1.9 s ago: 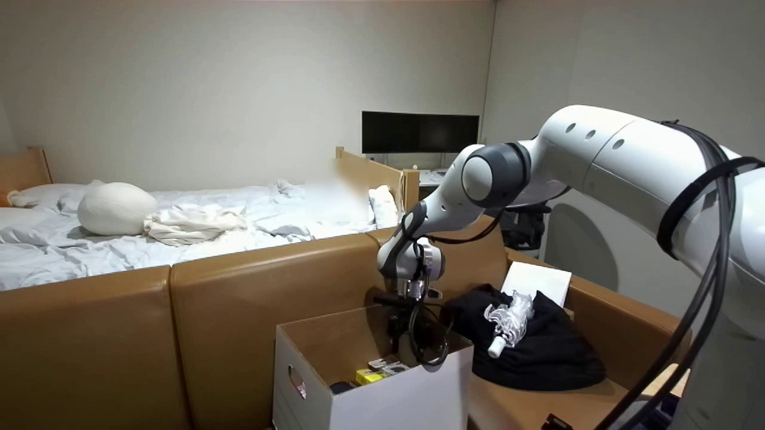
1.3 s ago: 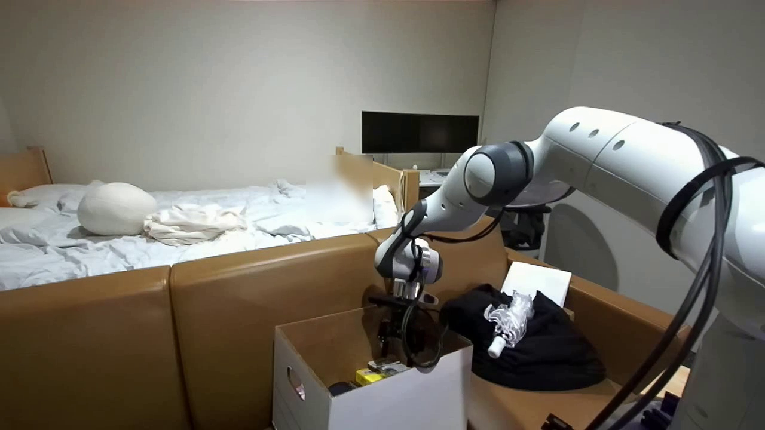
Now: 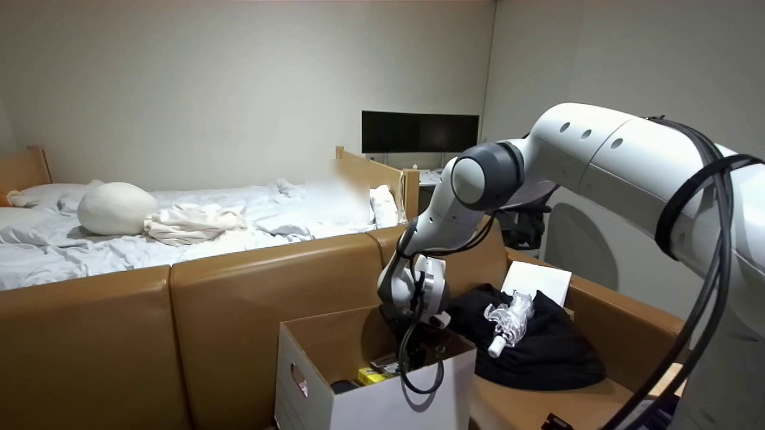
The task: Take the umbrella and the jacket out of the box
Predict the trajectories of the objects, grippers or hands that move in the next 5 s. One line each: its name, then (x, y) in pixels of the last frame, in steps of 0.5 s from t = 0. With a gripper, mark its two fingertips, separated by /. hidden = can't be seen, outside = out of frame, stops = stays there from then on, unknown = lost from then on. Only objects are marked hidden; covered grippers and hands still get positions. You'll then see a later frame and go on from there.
small white package: (388, 365) (387, 367) (392, 366) (398, 365) (398, 365) (395, 366) (386, 369) (376, 369) (367, 368) (357, 375) (359, 378)
gripper: (409, 378)/(399, 359) (418, 378)/(410, 359) (430, 379)/(423, 361) (438, 377)/(429, 362) (447, 390)/(436, 382) (440, 394)/(424, 392) (430, 396)/(409, 398) (415, 398)/(401, 400) (413, 402)/(391, 406) stops

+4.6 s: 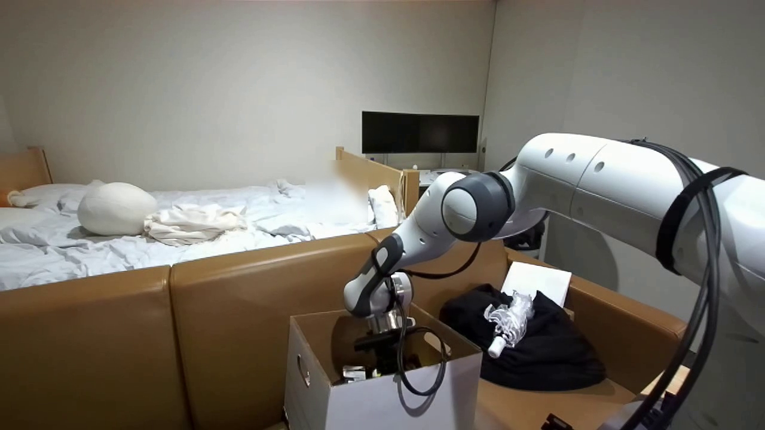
small white package: (355, 376) (360, 379) (365, 381) (357, 382) (356, 382) (355, 382) (356, 381) (362, 379) (368, 377) (373, 376) (378, 375)
gripper: (417, 399)/(385, 406) (419, 402)/(387, 409) (426, 419)/(392, 426) (412, 407)/(379, 401) (396, 364)/(368, 353) (404, 365)/(373, 366) (408, 372)/(377, 386) (410, 383)/(382, 403) (390, 391)/(364, 414) (378, 384)/(351, 404) (379, 382)/(352, 401)

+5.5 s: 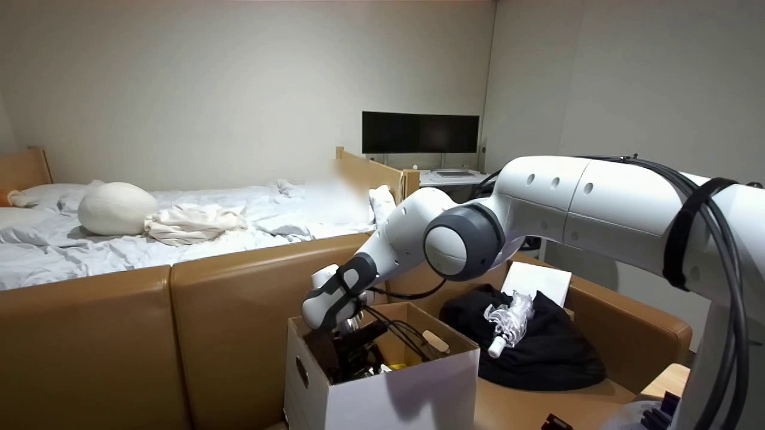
gripper: (379, 382)/(352, 400) (387, 378)/(359, 394) (401, 373)/(372, 384) (403, 375)/(374, 383) (405, 372)/(376, 379) (409, 368)/(379, 374) (410, 368)/(381, 375) (407, 370)/(378, 379) (405, 377)/(381, 384) (395, 381)/(386, 384) (389, 382)/(389, 382)

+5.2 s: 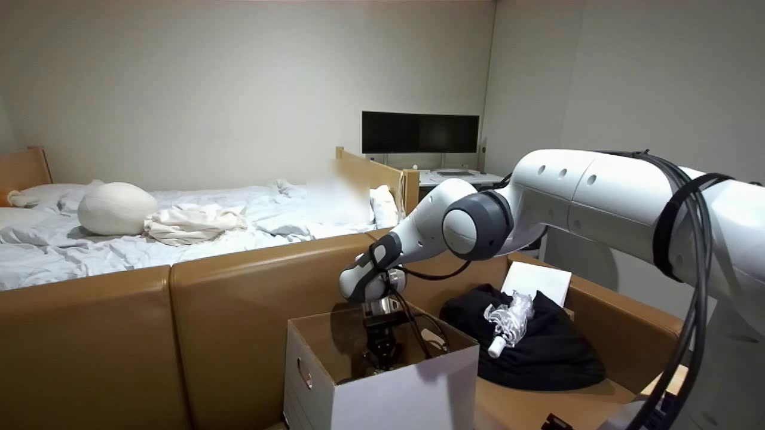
gripper: (389, 382)/(389, 382) (386, 375)/(386, 375) (393, 355)/(393, 355) (399, 361)/(387, 362) (404, 363)/(378, 366) (410, 360)/(381, 363) (409, 371)/(379, 376) (400, 379)/(370, 386) (397, 380)/(368, 388) (399, 379)/(370, 387) (403, 376)/(374, 387)

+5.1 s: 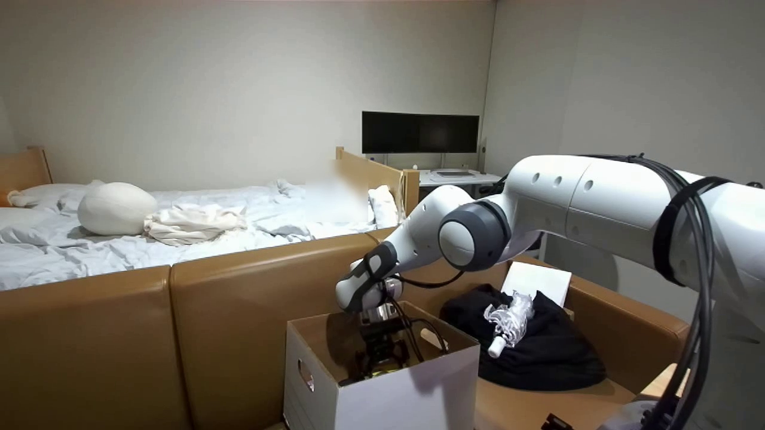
gripper: (403, 377)/(375, 387) (396, 384)/(381, 391) (392, 387)/(390, 387) (391, 387)/(390, 387) (388, 392)/(387, 392) (377, 414)/(376, 414) (390, 401)/(389, 402) (397, 382)/(396, 382) (393, 368)/(392, 368) (392, 365)/(392, 365) (390, 361)/(376, 369)

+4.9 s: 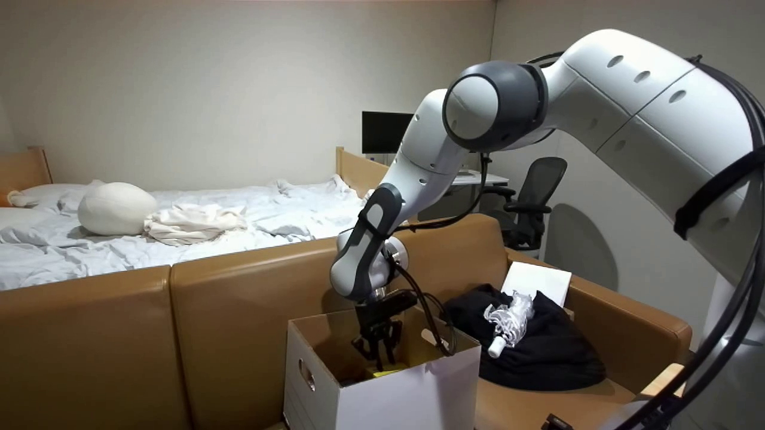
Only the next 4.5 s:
gripper: (392, 363)/(382, 369) (385, 355)/(361, 368) (382, 362)/(354, 378) (381, 381)/(354, 400) (383, 392)/(356, 411) (394, 398)/(367, 420) (396, 397)/(369, 419) (396, 391)/(368, 413) (377, 397)/(344, 409) (361, 388)/(327, 386)

